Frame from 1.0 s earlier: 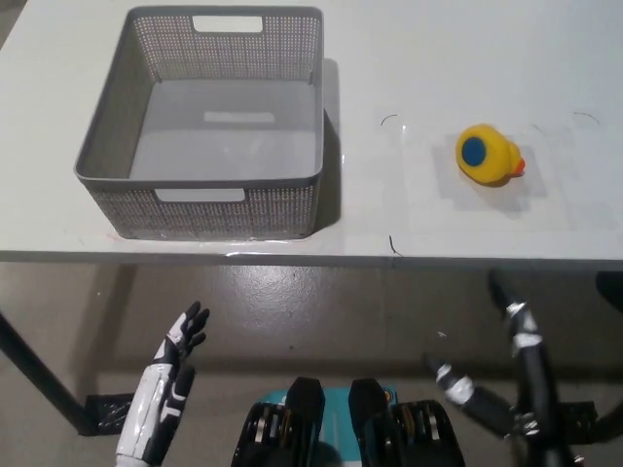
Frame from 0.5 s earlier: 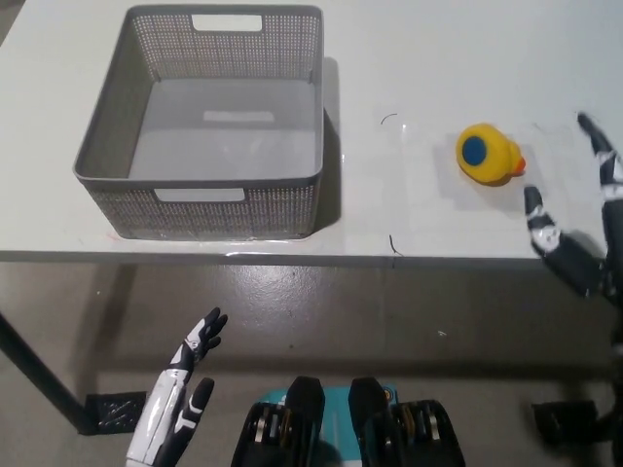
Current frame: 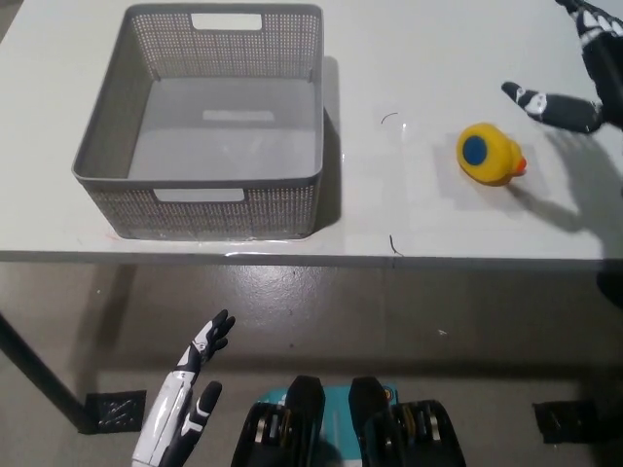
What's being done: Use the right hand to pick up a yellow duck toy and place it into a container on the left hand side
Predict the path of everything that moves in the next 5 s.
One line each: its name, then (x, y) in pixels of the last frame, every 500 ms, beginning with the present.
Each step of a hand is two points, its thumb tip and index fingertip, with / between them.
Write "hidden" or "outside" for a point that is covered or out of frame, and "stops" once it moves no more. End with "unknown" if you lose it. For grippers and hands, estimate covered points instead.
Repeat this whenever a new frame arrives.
yellow duck toy: (490, 153) (490, 153) (490, 153) (490, 153) (490, 153) (489, 151) (489, 152) (490, 152) (490, 152) (494, 146) (509, 132)
left robot hand: (217, 383)/(225, 310) (222, 383)/(230, 309) (227, 382)/(235, 307) (233, 385)/(242, 309) (238, 387)/(246, 311) (242, 386)/(252, 311) (249, 388)/(259, 311) (257, 391)/(268, 312) (261, 394)/(272, 312) (263, 392)/(273, 310) (263, 388)/(273, 305)
right robot hand: (504, 87)/(557, 0) (517, 98)/(558, 29) (515, 159)/(545, 111) (498, 165)/(518, 124) (489, 165)/(507, 124) (482, 173)/(505, 129) (484, 179)/(505, 133) (472, 169)/(497, 118) (471, 165)/(494, 114) (481, 159)/(505, 120) (496, 142)/(524, 106)

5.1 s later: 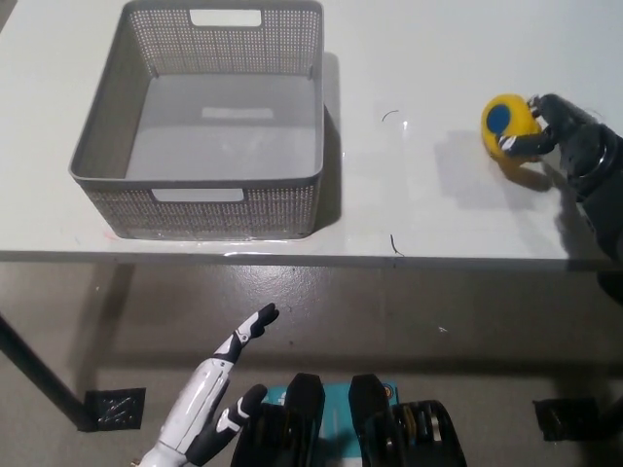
yellow duck toy: (511, 129) (492, 14) (275, 1) (199, 48) (222, 93) (232, 136) (242, 128) (248, 129) (233, 132) (237, 131) (239, 132)
left robot hand: (263, 387)/(274, 305) (262, 388)/(272, 306) (259, 392)/(270, 311) (253, 391)/(267, 310) (254, 391)/(267, 310) (255, 390)/(269, 308) (256, 390)/(270, 308) (256, 387)/(268, 307) (240, 372)/(250, 296) (219, 353)/(226, 282) (217, 346)/(222, 282)
right robot hand: (498, 139)/(527, 103) (479, 29)/(517, 6) (262, 7)/(300, 0) (189, 69)/(211, 14) (208, 91)/(237, 29) (219, 65)/(273, 0) (319, 22)/(396, 9) (395, 201)/(454, 109) (409, 398)/(458, 314) (397, 416)/(443, 327) (401, 405)/(447, 314)

